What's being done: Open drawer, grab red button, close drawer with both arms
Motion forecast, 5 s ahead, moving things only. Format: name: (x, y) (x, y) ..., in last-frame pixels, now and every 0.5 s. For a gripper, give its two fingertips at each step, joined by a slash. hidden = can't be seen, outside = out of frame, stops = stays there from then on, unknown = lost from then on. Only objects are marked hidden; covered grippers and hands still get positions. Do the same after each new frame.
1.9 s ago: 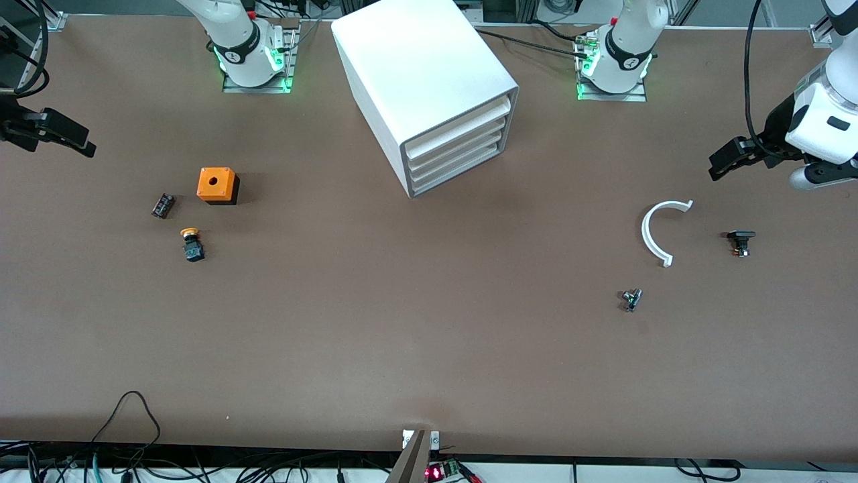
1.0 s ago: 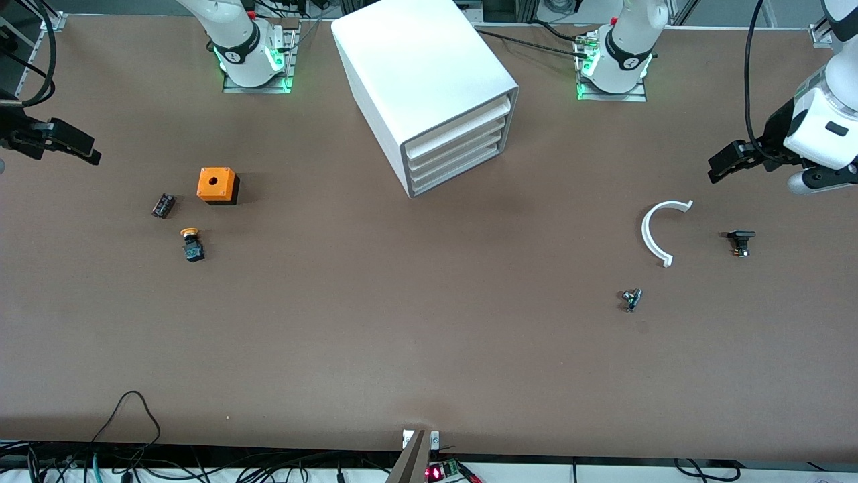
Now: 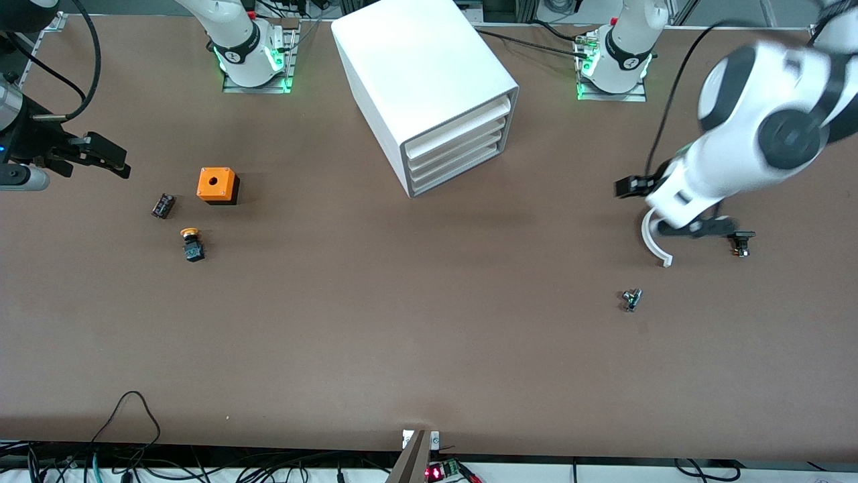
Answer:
white drawer: (438, 106) (438, 106) (438, 106) (438, 106) (438, 106) (441, 111) (454, 137) (469, 164) (475, 172) stops
robot's left gripper: (622, 193)/(667, 192) (541, 187)/(571, 189) (492, 158)/(519, 163) (473, 137)/(500, 144) (466, 133)/(490, 140) (468, 131)/(481, 135) (493, 177)/(503, 180) (504, 206)/(522, 208) (600, 245)/(625, 246) (692, 192)/(736, 198) (735, 185)/(787, 181)
robot's right gripper: (72, 172)/(125, 174) (60, 169)/(113, 172) (82, 176)/(134, 177) (128, 188)/(179, 185) (153, 194)/(203, 186) (194, 216)/(241, 196) (280, 227)/(321, 199) (375, 211)/(402, 173) (434, 205)/(443, 163) (459, 208)/(460, 168) (472, 203)/(468, 166)

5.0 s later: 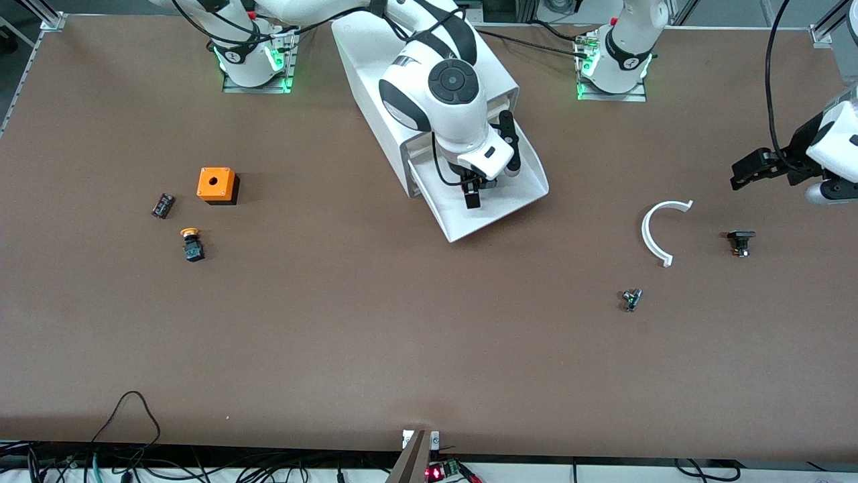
white drawer: (475, 172) (475, 172) (475, 172) (475, 172) (475, 172) (475, 172) (475, 172) (475, 172) (465, 155) (451, 128) (440, 108)
red push button: (477, 181) (477, 181) (475, 183) (470, 187) (450, 199) (365, 245) (313, 250) (262, 256) (247, 255) (252, 252) (256, 250)
robot's left gripper: (735, 185)/(787, 181) (732, 186)/(785, 181) (721, 185)/(774, 182) (725, 187)/(778, 184) (726, 188)/(779, 184) (727, 188)/(780, 184) (646, 232)/(690, 224) (560, 250)/(593, 236) (518, 231)/(552, 220) (486, 193)/(521, 188) (466, 155)/(502, 155)
robot's right gripper: (473, 202)/(468, 166) (476, 200)/(470, 165) (478, 195)/(474, 171) (483, 191)/(480, 179) (456, 209)/(457, 196) (376, 254)/(387, 242) (297, 278)/(311, 270) (243, 268)/(257, 264) (242, 261)/(254, 258) (239, 253)/(260, 251) (194, 242)/(235, 242)

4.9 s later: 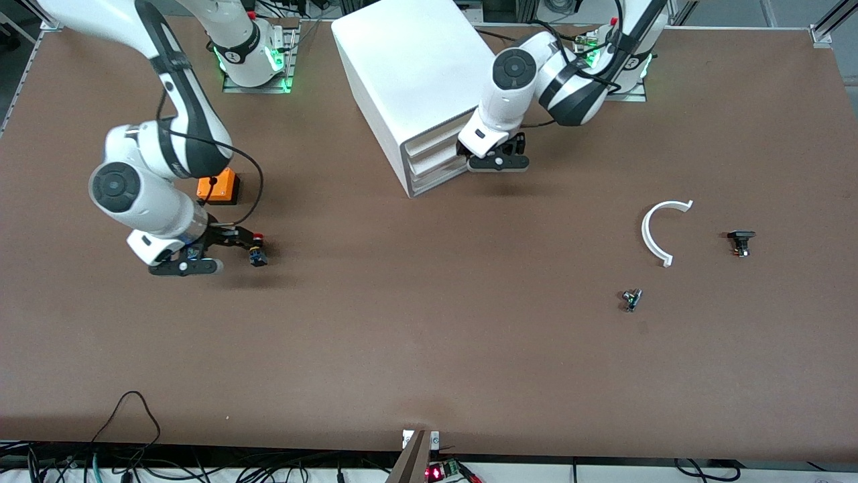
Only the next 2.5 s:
robot's left gripper: (469, 159)/(504, 159) (484, 186)/(520, 182) (597, 212)/(642, 208) (706, 173)/(760, 169) (723, 171)/(778, 167) unknown
robot's right gripper: (206, 247)/(245, 246) (154, 221)/(202, 223) (74, 219)/(127, 227) (23, 193)/(78, 201) (42, 187)/(97, 191) unknown

